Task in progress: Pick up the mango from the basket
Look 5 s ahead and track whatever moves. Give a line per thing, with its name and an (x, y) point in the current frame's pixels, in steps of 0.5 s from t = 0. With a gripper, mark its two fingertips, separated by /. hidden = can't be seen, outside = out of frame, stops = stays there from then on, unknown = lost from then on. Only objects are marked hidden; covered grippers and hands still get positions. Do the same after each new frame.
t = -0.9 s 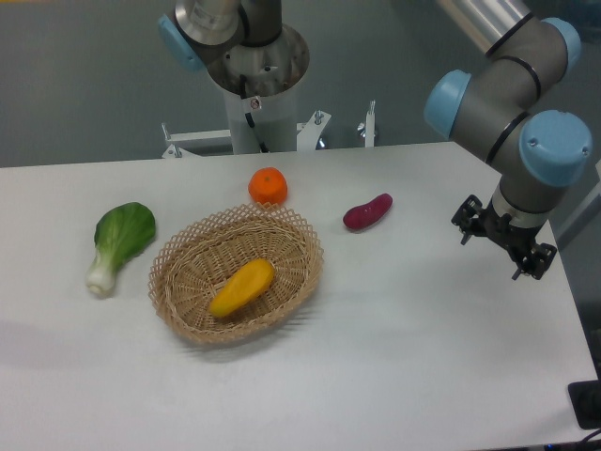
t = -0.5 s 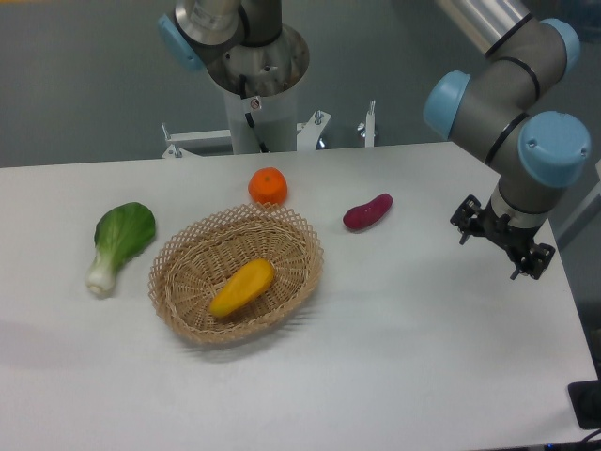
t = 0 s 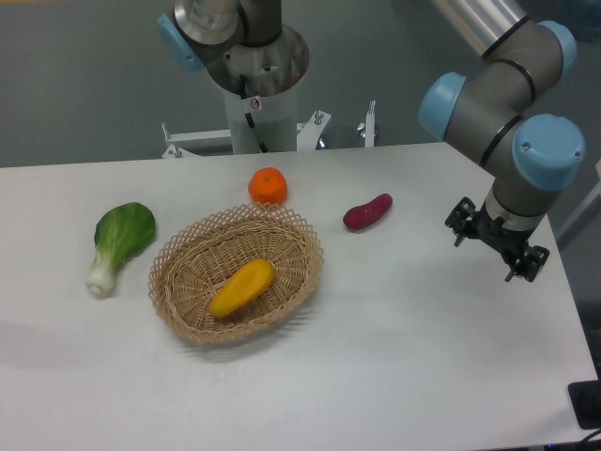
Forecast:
yellow mango: (242, 288) (242, 288) (242, 288) (242, 288) (242, 288) (242, 288) (242, 288) (246, 286) (267, 286) (306, 290) (403, 291)
gripper: (509, 276)/(462, 244) (458, 277)/(414, 244) (377, 272)/(336, 239) (319, 263)/(280, 230) (287, 273)/(249, 242) (281, 280)/(244, 248) (271, 284)/(236, 256) (263, 274)/(256, 268) (272, 267)/(266, 262) (316, 273)/(308, 269) (419, 273)/(409, 269)

